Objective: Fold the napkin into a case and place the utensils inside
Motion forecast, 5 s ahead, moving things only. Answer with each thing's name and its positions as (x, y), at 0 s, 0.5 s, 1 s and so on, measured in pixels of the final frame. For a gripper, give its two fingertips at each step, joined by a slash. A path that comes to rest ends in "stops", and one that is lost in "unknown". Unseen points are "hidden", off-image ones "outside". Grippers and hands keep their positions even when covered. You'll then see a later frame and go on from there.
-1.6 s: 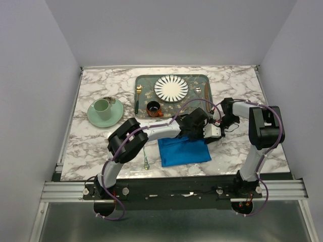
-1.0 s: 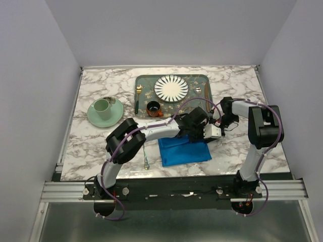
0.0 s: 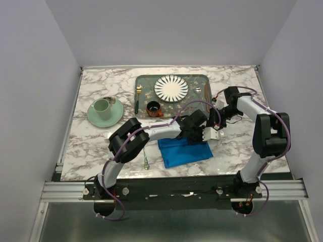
robot's left gripper: (198, 143)/(198, 143) (198, 143)/(198, 143) (197, 141)/(197, 144) (175, 140)/(175, 146) (171, 143)/(171, 148) (170, 140)/(170, 143) (171, 141)/(171, 141) (174, 145)/(174, 145) (175, 150)/(175, 150) (171, 144)/(171, 144) (172, 146)/(172, 146)
robot's right gripper: (205, 132)/(206, 132) (202, 132)/(205, 134) (203, 136)/(203, 136) (204, 135)/(204, 135) (204, 135)/(204, 135) (204, 135)/(204, 135) (204, 135)/(204, 135) (205, 134)/(205, 134) (205, 134)/(205, 134) (207, 137)/(207, 137) (208, 139)/(208, 139)

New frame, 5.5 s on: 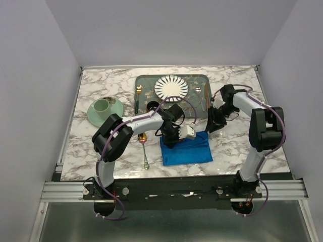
blue cloth napkin: (186, 149) (186, 147) (184, 144) (183, 143) (184, 142) stops
robot's left gripper: (172, 149)/(172, 149) (171, 145)/(171, 145) (171, 140)/(171, 141) (168, 114)/(176, 125) (178, 118)/(187, 121) (181, 126)/(189, 123) (177, 127)/(184, 123) stops
robot's right gripper: (206, 131)/(209, 132) (200, 124)/(203, 125) (200, 135)/(201, 136) (202, 138)/(202, 138) (203, 136)/(204, 136) (204, 136)/(205, 136) (203, 132)/(204, 132) (190, 121)/(193, 122) (190, 135)/(191, 135) (192, 126)/(193, 127) (196, 135)/(197, 136)

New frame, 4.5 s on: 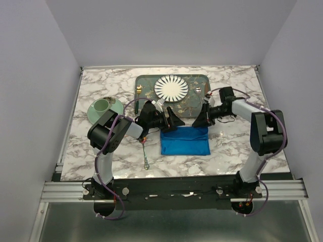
robot's left gripper: (176, 127)/(184, 123) (176, 127)/(184, 123) (175, 121)/(184, 120) (182, 134)/(182, 134) (174, 140)/(174, 140) (179, 145)/(180, 154) (182, 151)/(181, 159) (184, 155)/(184, 155) (186, 154)/(186, 154) (182, 157)/(180, 164) (184, 159)/(184, 159)
robot's right gripper: (192, 126)/(193, 127) (196, 135)/(197, 136) (198, 136)/(199, 136) (198, 133)/(199, 134) (205, 137)/(206, 137) (205, 139)/(207, 139) stops

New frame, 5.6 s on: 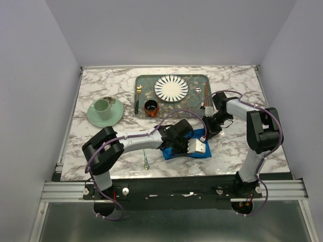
blue cloth napkin: (186, 145) (186, 141) (184, 135) (182, 139) (182, 144) stops
robot's left gripper: (184, 155)/(184, 155) (186, 141)/(186, 141) (182, 134)/(182, 134) (181, 136)/(181, 136) (181, 144)/(181, 144) (179, 139)/(179, 139) (178, 138)/(178, 138) (178, 138)/(178, 138) (178, 138)/(178, 138) (178, 137)/(180, 139) (170, 131)/(173, 137)
robot's right gripper: (204, 140)/(205, 140) (204, 139)/(205, 139) (204, 139)/(205, 138) (203, 139)/(204, 139) (201, 146)/(202, 146) (202, 146)/(202, 146) (201, 141)/(203, 140) (202, 131)/(207, 130) (197, 137)/(201, 136) (199, 138)/(199, 138) (198, 138)/(198, 138)

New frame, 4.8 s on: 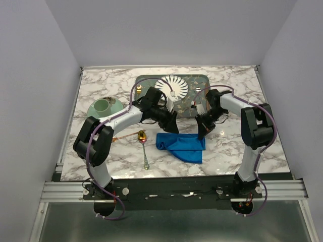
blue cloth napkin: (183, 146) (182, 145) (183, 145) (183, 145) (182, 145) (180, 138) (180, 135) (180, 135) (180, 135) (181, 135) (181, 137)
robot's left gripper: (176, 129)/(179, 132) (164, 134)/(166, 141) (170, 134)/(170, 144) (185, 156)/(181, 165) (186, 157)/(186, 157) (188, 134)/(188, 134) (185, 135)/(185, 135) (185, 134)/(185, 134) (185, 135)/(185, 135) (187, 133)/(187, 133) (176, 125)/(179, 129)
robot's right gripper: (198, 139)/(198, 139) (197, 137)/(197, 137) (197, 138)/(197, 138) (197, 138)/(197, 138) (198, 140)/(198, 140) (197, 139)/(197, 139) (196, 136)/(197, 136) (195, 135)/(198, 135) (193, 134)/(197, 134) (198, 137)/(198, 137) (199, 140)/(199, 140)

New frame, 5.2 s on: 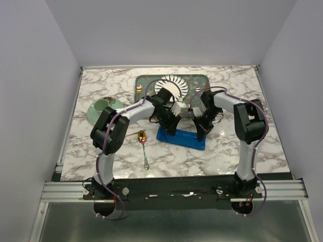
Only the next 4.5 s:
blue cloth napkin: (181, 138) (181, 146) (178, 144) (178, 143) (179, 143) (179, 144) (179, 144) (178, 145) (177, 146) (175, 148)
robot's left gripper: (173, 131)/(175, 134) (169, 137)/(171, 141) (173, 134)/(174, 138) (178, 135)/(180, 141) (182, 143)/(182, 147) (183, 141)/(183, 148) (191, 137)/(192, 143) (194, 141)/(194, 141) (193, 143)/(193, 143) (191, 146)/(191, 146)

